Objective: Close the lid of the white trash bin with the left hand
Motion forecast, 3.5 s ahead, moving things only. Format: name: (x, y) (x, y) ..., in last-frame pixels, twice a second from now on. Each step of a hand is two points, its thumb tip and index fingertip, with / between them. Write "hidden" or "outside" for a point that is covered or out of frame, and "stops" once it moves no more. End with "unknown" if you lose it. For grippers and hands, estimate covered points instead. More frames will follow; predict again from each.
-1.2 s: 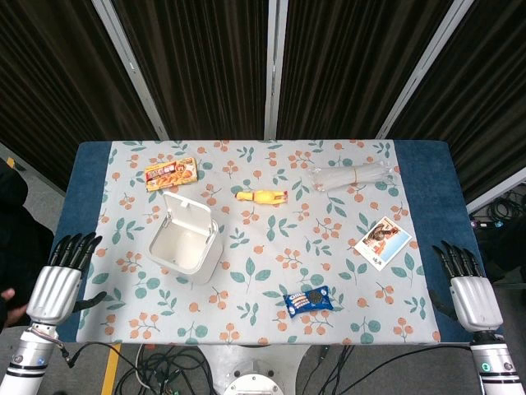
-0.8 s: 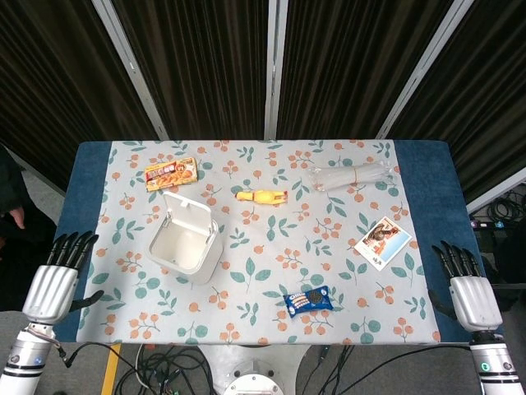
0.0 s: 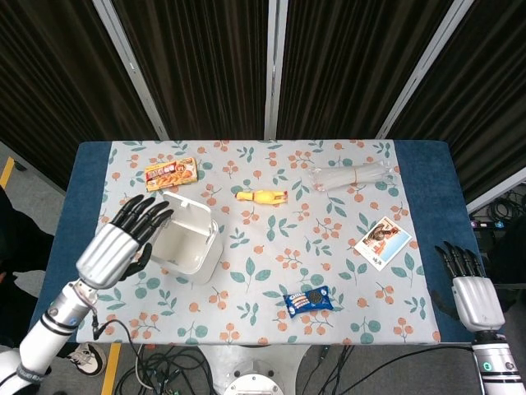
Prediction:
white trash bin lid: (188, 212) (188, 212) (187, 215) (183, 229) (182, 238) stops
left robot hand: (150, 244)/(173, 211) (182, 227)/(211, 199) (183, 224)/(213, 198) (165, 238)/(193, 210) (158, 247)/(187, 220) (160, 252)/(188, 225) (149, 248)/(175, 218) (134, 242)/(158, 209)

